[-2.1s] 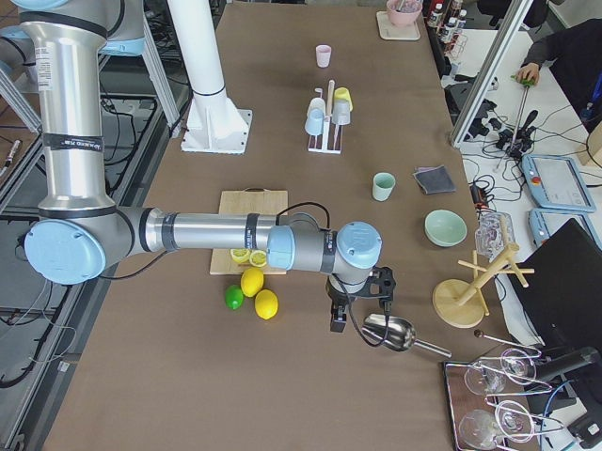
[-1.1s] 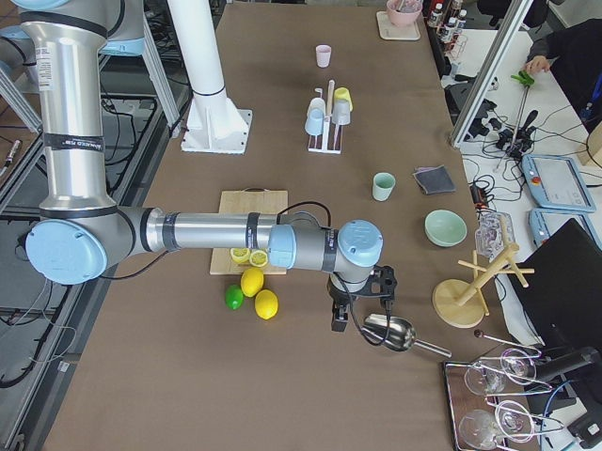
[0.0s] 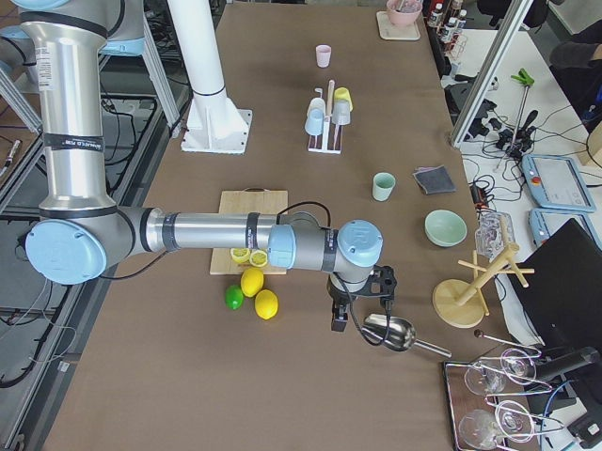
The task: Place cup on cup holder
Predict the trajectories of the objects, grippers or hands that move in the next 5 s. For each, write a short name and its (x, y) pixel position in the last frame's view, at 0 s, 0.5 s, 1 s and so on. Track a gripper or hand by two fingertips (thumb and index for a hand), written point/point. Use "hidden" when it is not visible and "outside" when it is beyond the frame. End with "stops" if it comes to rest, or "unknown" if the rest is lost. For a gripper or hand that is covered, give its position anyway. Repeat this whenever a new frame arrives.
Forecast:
robot's left gripper: outside outside outside/(344, 4) (349, 7)/(344, 18) (350, 14)/(345, 26) (342, 40)/(337, 50) (336, 53)/(330, 62) (333, 51)/(326, 60) (328, 54)/(320, 63) stops
robot's right gripper: (338, 290)/(336, 323) (338, 290)/(336, 323) (338, 290)/(336, 323) (349, 262)/(349, 292) (356, 228)/(362, 253) (362, 206)/(370, 229) (366, 177)/(374, 196) (399, 161)/(407, 179) (406, 168)/(416, 185) (404, 169)/(415, 186) (396, 173)/(407, 189)

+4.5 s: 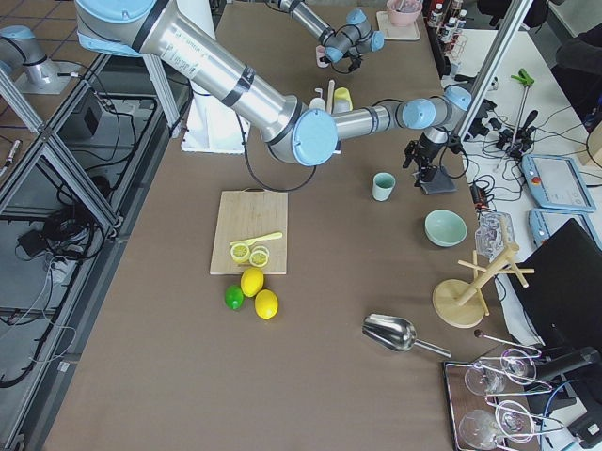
pink cup: (324, 55) (324, 54) (324, 53) (337, 49) (350, 45) (346, 45) (335, 46) (326, 47) hidden hidden hidden
robot's left gripper: (327, 52)/(319, 61) (324, 53)/(316, 60) (326, 49)/(319, 56) (344, 47)/(339, 53) (356, 48)/(349, 51) (352, 51)/(342, 54) (342, 45)/(331, 49) (332, 51)/(322, 54) (332, 60)/(323, 65) (326, 70)/(318, 74) (327, 73)/(318, 77)
robot's right gripper: (404, 169)/(415, 186) (395, 173)/(406, 189) (387, 175)/(399, 191) (381, 180)/(393, 196) (375, 182)/(387, 198) (374, 183)/(386, 199) (375, 178)/(388, 194) (377, 176)/(390, 192) stops

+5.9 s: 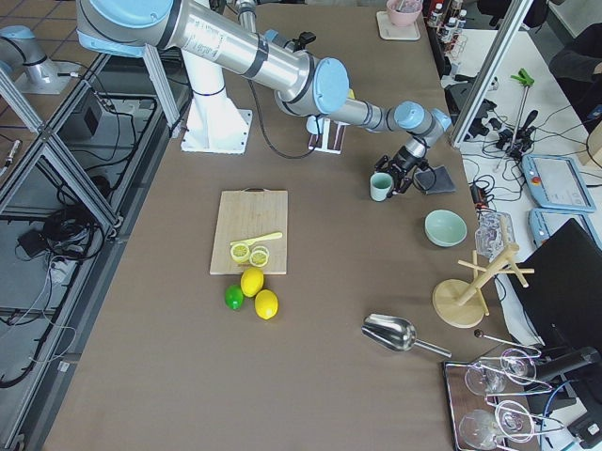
mint green cup: (380, 187) (382, 184) (399, 168) (418, 150) (437, 130) hidden hidden hidden hidden (360, 88) (358, 91)
person's hand: outside outside outside outside outside outside outside outside outside (595, 70)/(598, 76) (587, 79)/(591, 86)
robot's left gripper: (336, 77)/(329, 82) (336, 81)/(329, 86) (334, 84)/(327, 89) (333, 80)/(324, 86) (329, 66)/(319, 73) (329, 58)/(320, 67) (346, 40)/(342, 49) (340, 13)/(344, 20) outside/(337, 3) outside outside
robot's right gripper: (373, 182)/(386, 197) (374, 182)/(385, 194) (390, 169)/(401, 181) (414, 149)/(426, 161) (435, 127)/(447, 139) (442, 119)/(454, 132) (437, 104)/(448, 119) (404, 94)/(417, 107) (375, 85)/(388, 96) (350, 80)/(364, 89) (350, 85)/(365, 94)

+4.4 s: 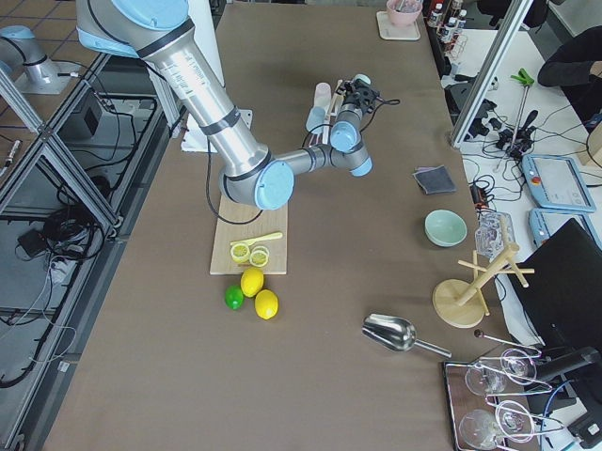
mint green cup: (360, 87) (358, 91) (357, 94) (355, 97) (352, 101) (350, 103) (350, 105) (349, 106) hidden hidden hidden
person's hand: (597, 68)/(600, 74) (589, 77)/(593, 84) (581, 86)/(585, 94) (573, 96)/(577, 103) (571, 96)/(576, 104) (575, 90)/(578, 99) (584, 78)/(584, 87) (593, 67)/(590, 76) (592, 62)/(591, 72) (591, 54)/(593, 62) (592, 43)/(596, 46)
robot's left gripper: outside outside outside outside/(321, 3) outside/(322, 2) stops
robot's right gripper: (354, 80)/(368, 90) (349, 84)/(364, 93) (352, 88)/(366, 97) (349, 89)/(362, 99) (346, 93)/(360, 102) (346, 95)/(360, 104) (346, 94)/(360, 104) (345, 96)/(358, 106) (344, 98)/(358, 108) (343, 97)/(362, 110) (361, 95)/(380, 109)

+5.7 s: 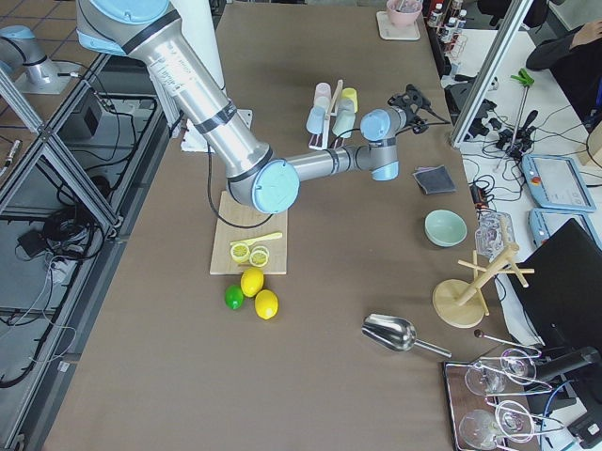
person's hand: (593, 28)/(600, 25) (582, 44)/(589, 45) (571, 61)/(577, 65) (560, 77)/(566, 84) stops
robot's right gripper: (409, 102)/(425, 121) (426, 128)/(437, 149) (421, 170)/(429, 188) (391, 180)/(399, 196) (363, 215)/(374, 234) (343, 268)/(351, 295) (331, 301)/(332, 335) stops

